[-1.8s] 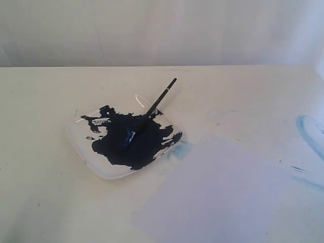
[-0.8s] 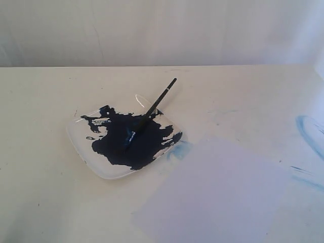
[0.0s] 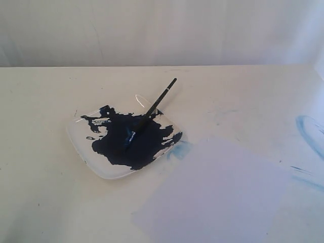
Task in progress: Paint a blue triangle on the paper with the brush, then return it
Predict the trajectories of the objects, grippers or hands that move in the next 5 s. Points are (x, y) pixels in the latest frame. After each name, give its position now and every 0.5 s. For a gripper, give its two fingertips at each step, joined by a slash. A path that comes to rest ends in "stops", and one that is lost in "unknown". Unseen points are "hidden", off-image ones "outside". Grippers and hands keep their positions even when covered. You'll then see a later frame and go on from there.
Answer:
robot's right gripper: outside outside (203, 73)/(203, 73) (171, 79)/(171, 79) (162, 87)/(162, 87) (158, 87)/(166, 94) (155, 92)/(164, 101) (156, 92)/(165, 101) (157, 93)/(165, 102) (156, 97)/(165, 106) (155, 95)/(163, 104)

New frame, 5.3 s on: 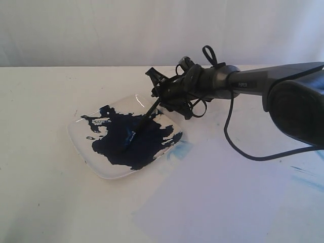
black paintbrush: (149, 113) (149, 113) (147, 114) (146, 109) (145, 91) (140, 69) (132, 58) (132, 55) (130, 52) (123, 54) (121, 58)
robot's right gripper: (153, 94)/(162, 103) (153, 96)/(161, 105) (156, 99)/(159, 103) (156, 99)/(159, 102) (153, 73)/(156, 76) (145, 48)/(149, 51) (125, 29)/(129, 31) (119, 37)/(124, 37) (112, 13)/(117, 13) (104, 34)/(107, 31) (102, 38)/(105, 35)

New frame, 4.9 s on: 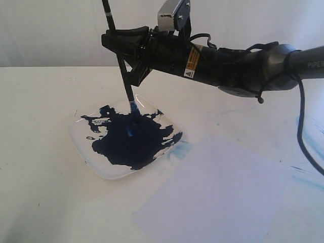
black paintbrush: (120, 58) (124, 59) (126, 71) (127, 72) (126, 59) (151, 46) (219, 45) (268, 61) (277, 67) stops
robot's left gripper: outside outside outside outside outside outside outside outside outside outside (122, 112)/(123, 111)
robot's right gripper: (102, 39)/(105, 35) (108, 35)/(112, 32) (111, 58)/(114, 55) (114, 58)/(117, 56) (113, 35)/(116, 33) (109, 9)/(113, 6) outside (260, 9)/(265, 9) (280, 12)/(285, 14) (280, 14)/(285, 16) (279, 21)/(285, 22)

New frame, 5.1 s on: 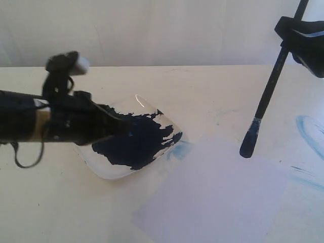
black paintbrush: (277, 68) (275, 69) (271, 68) (268, 67) (258, 71) (253, 71) (253, 70) (244, 69) (233, 68) (224, 71) (212, 82)
robot's left gripper: (146, 131)/(148, 132) (217, 226)/(219, 227) (201, 222)/(203, 222) (204, 223)/(205, 224) (203, 226)/(204, 226) (210, 230)/(211, 231) (196, 226)/(197, 227) stops
robot's right gripper: (279, 21)/(285, 22) (277, 25)/(282, 26) (269, 24)/(274, 24) (262, 21)/(268, 21) (254, 31)/(259, 31) (248, 37)/(253, 37) (249, 36)/(254, 36) (235, 43)/(239, 42) (229, 51)/(234, 51) (215, 52)/(220, 51) (201, 65)/(206, 63)

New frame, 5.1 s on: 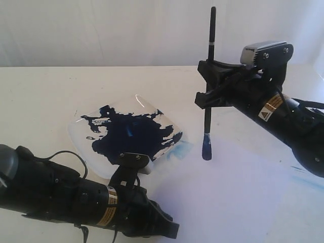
black paintbrush: (210, 85) (206, 89) (207, 93) (209, 97) (214, 98) (222, 103) (230, 107) (236, 105) (238, 93) (221, 81) (212, 78)
robot's right gripper: (200, 65)/(205, 64) (196, 71)/(200, 69) (197, 75)/(202, 74) (198, 81)/(202, 79) (204, 79)/(208, 78) (207, 81)/(212, 80) (216, 87)/(222, 85) (221, 84)/(227, 83) (225, 70)/(231, 69) (203, 67)/(208, 65) (194, 47)/(197, 44)

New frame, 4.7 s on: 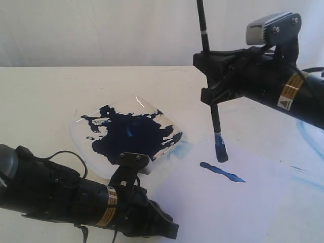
black paintbrush: (210, 76) (214, 79) (200, 87) (198, 93) (211, 96) (207, 101) (203, 106) (197, 117) (186, 120) (183, 122) (183, 123)
robot's right gripper: (193, 58)/(198, 56) (194, 64)/(196, 61) (182, 63)/(184, 61) (192, 71)/(196, 69) (195, 77)/(199, 75) (186, 85)/(191, 82) (186, 92)/(190, 89) (180, 99)/(183, 96) (172, 99)/(175, 95) (166, 107)/(169, 103) (166, 106)/(169, 102)

